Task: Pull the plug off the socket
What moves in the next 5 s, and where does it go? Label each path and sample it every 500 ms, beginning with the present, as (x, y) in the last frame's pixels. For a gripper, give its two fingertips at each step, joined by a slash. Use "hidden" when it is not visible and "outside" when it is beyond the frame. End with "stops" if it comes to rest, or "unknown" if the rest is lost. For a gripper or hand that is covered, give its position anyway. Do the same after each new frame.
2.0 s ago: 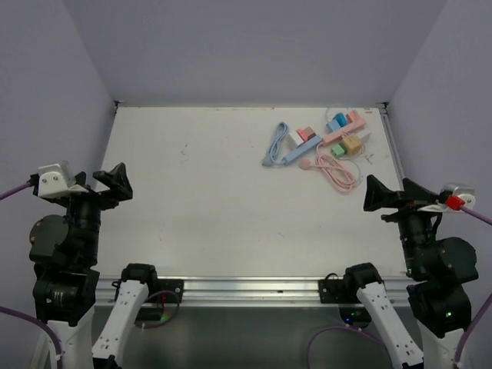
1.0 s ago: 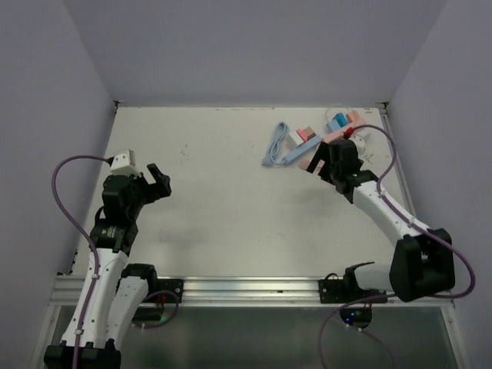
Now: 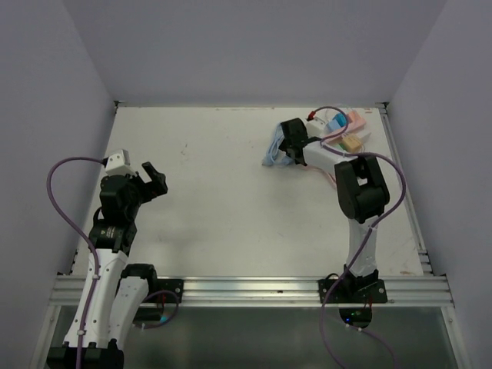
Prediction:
blue power strip: (302, 150) (288, 165) (273, 184) (257, 204) (259, 207) (261, 206) (259, 205) (259, 205) (259, 205) (259, 205) (255, 204)
bundled blue cord: (275, 145) (266, 170) (255, 199) (244, 228) (245, 235) (246, 235) (245, 235) (244, 235) (244, 235) (244, 235) (240, 235)
white plug adapter: hidden hidden (261, 184) (247, 212) (250, 216) (252, 213) (251, 211) (251, 211) (251, 211) (251, 210) (247, 208)
flat pink plug adapter: hidden hidden (260, 176) (243, 203) (244, 207) (247, 203) (247, 201) (247, 201) (247, 201) (246, 199) (242, 198)
small brown plug adapter: hidden hidden (261, 168) (239, 194) (242, 198) (246, 194) (245, 192) (245, 191) (245, 191) (243, 191) (238, 189)
robot's left gripper: (137, 183)/(163, 175) (136, 184)/(162, 175) (151, 187)/(175, 181) (174, 189)/(194, 184) (212, 200)/(231, 195) (232, 210)/(252, 204) (238, 214)/(258, 205) (240, 214)/(257, 202) (244, 213)/(259, 200) (245, 211)/(256, 202) (242, 210)/(251, 201)
robot's right gripper: (289, 148)/(303, 157) (290, 158)/(295, 161) (269, 198)/(276, 197) (257, 221)/(263, 218) (258, 225)/(264, 222) (259, 222)/(265, 220) (256, 220)/(261, 219) (256, 220)/(261, 220) (255, 220)/(261, 219) (256, 220)/(261, 219) (252, 218)/(258, 217)

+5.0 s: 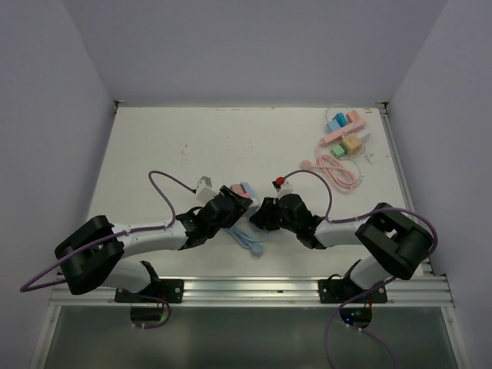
blue power strip: (254, 204) (246, 202) (243, 201) (244, 198) (258, 190) (266, 186) (265, 185) (264, 185) (262, 186) (259, 190) (255, 195)
bundled blue cord: (240, 234) (235, 234) (230, 232) (227, 230) (229, 225) (235, 215) (235, 214) (236, 214) (237, 214) (239, 216) (240, 219)
white plug adapter: (247, 208) (240, 205) (237, 203) (234, 200) (231, 192) (222, 178) hidden hidden hidden hidden (184, 180)
flat pink plug adapter: (242, 198) (235, 195) (231, 193) (233, 189) (247, 179) (256, 175) (255, 176) (253, 178) (251, 178) (246, 183) (241, 189)
small brown plug adapter: (238, 189) (229, 188) (227, 185) (231, 181) (249, 169) (259, 165) (257, 165) (254, 167) (251, 168) (245, 173) (238, 180)
robot's left gripper: (241, 211)/(251, 201) (234, 208)/(243, 198) (229, 208)/(238, 197) (228, 204)/(237, 193) (226, 197)/(235, 186) (217, 184)/(227, 174) (180, 167)/(195, 161) (177, 174)/(190, 168) (174, 190)/(193, 178) (194, 179)/(219, 173) (221, 184)/(241, 195)
robot's right gripper: (252, 218)/(258, 217) (246, 215)/(251, 215) (242, 215)/(247, 215) (241, 213)/(246, 213) (251, 204)/(257, 205) (261, 196)/(267, 198) (261, 197)/(267, 199) (260, 198)/(266, 199) (259, 199)/(265, 199) (257, 202)/(262, 202) (254, 208)/(259, 207)

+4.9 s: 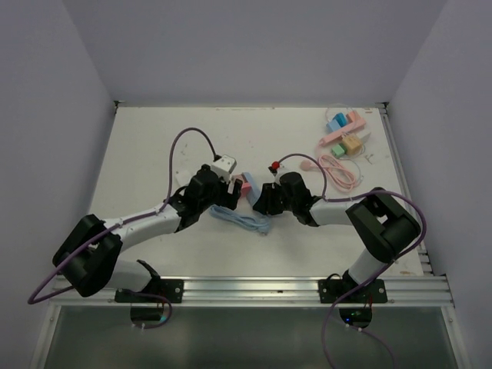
blue power strip: (255, 195) (255, 197) (254, 198) (251, 200) (249, 197) (258, 185) (260, 185) (261, 185) (261, 185) (258, 188) (253, 193)
flat pink plug adapter: (241, 188) (241, 191) (238, 194) (235, 199) (233, 199) (230, 191) (209, 174) (207, 165) (208, 162) stops
small brown plug adapter: (238, 180) hidden hidden hidden hidden (244, 171) (246, 170) (248, 170) (248, 170) (244, 174) (238, 180)
robot's left gripper: (219, 183)/(240, 193) (233, 188)/(246, 198) (237, 189)/(241, 193) (233, 195)/(236, 198) (229, 197)/(232, 200) (230, 193)/(233, 196) (204, 176)/(208, 176) (204, 163)/(207, 162) (198, 163)/(206, 158) (194, 169)/(210, 157) (223, 182)/(239, 171)
robot's right gripper: (254, 208)/(260, 207) (253, 210)/(258, 209) (253, 210)/(259, 208) (250, 211)/(255, 209) (248, 212)/(253, 211) (259, 199)/(264, 198) (260, 199)/(266, 198) (261, 199)/(266, 198) (261, 199)/(266, 198) (260, 200)/(265, 200) (254, 207)/(259, 206)

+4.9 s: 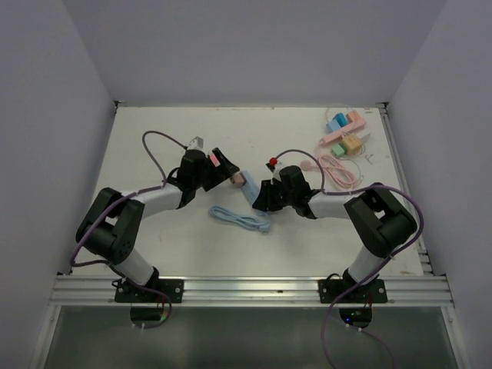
blue power strip: (253, 193) (252, 194) (252, 194) (254, 202) (259, 210) (262, 206) (267, 201) (268, 201) (268, 202) stops
bundled blue cord: (239, 219) (239, 219) (239, 219) (238, 225) (239, 233) (242, 234) (243, 230) stops
small brown plug adapter: (238, 180) (238, 182) (238, 182) (240, 188) (244, 193) (242, 192) (229, 185) (212, 180) stops
robot's left gripper: (221, 179)/(238, 169) (233, 185)/(244, 176) (237, 182)/(240, 178) (239, 186)/(243, 183) (247, 195)/(251, 192) (241, 196)/(246, 193) (233, 189)/(237, 186) (208, 180)/(212, 176) (207, 180)/(220, 169) (181, 166)/(202, 156) (145, 172)/(172, 164)
robot's right gripper: (254, 207)/(259, 205) (253, 208)/(258, 207) (252, 208)/(258, 207) (246, 211)/(259, 207) (251, 209)/(256, 208) (250, 209)/(254, 208) (261, 197)/(266, 198) (263, 198)/(268, 199) (262, 199)/(267, 200) (251, 209)/(269, 205) (255, 219)/(277, 208)

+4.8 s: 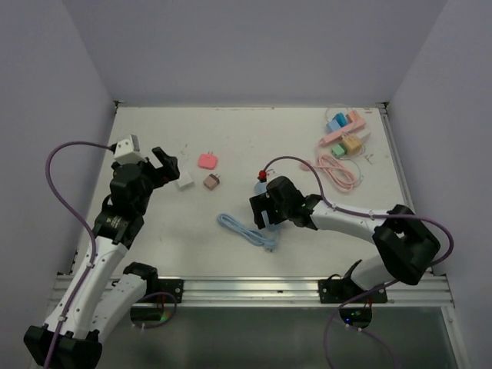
blue power strip: (268, 206) (268, 205) (271, 204) (278, 200) (283, 198) (280, 194) (269, 170) (251, 134) (243, 128) stops
bundled blue cord: (246, 232) (246, 232) (249, 227) (255, 220) (259, 214) (256, 210) (242, 195) (223, 166) (219, 160) stops
flat pink plug adapter: (208, 161) (208, 161) (208, 161) (208, 161) (208, 161) (208, 161) (204, 157) (194, 147) (191, 144) stops
robot's left gripper: (149, 167)/(175, 158) (138, 181)/(166, 174) (135, 182)/(164, 174) (135, 183)/(164, 175) (139, 183)/(167, 176) (142, 184)/(170, 177) stops
robot's right gripper: (256, 220)/(277, 211) (245, 234)/(263, 217) (248, 226)/(252, 223) (252, 213)/(268, 205) (256, 206)/(281, 200) (276, 204)/(291, 203) (262, 183)/(268, 183) (244, 139)/(250, 139) (237, 152)/(253, 145) (209, 151)/(220, 138) (215, 164)/(220, 156)

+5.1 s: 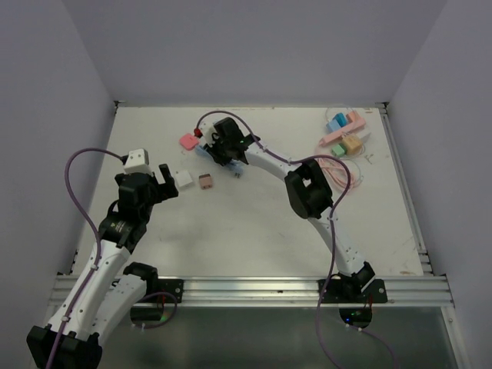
bundled blue cord: (219, 160) (228, 155) (230, 147) stops
pink power strip with adapters: (343, 130) (343, 130) (343, 130) (343, 130) (343, 130) (337, 136) (322, 151) (307, 167) (309, 187) (314, 195) (314, 194)
bundled pink cord: (333, 171) (333, 171) (333, 171) (333, 171) (333, 171) (331, 178) (326, 195) (321, 211) (325, 233) (331, 241) (331, 240)
robot's right gripper: (217, 161)/(220, 157) (226, 154)/(229, 151) (224, 148)/(240, 135) (282, 113)/(305, 111) (320, 145)/(337, 150) (314, 148)/(328, 151) (307, 148)/(307, 148) (283, 187)/(284, 187) (297, 232)/(313, 232) (299, 211)/(319, 215) (301, 212)/(309, 214)

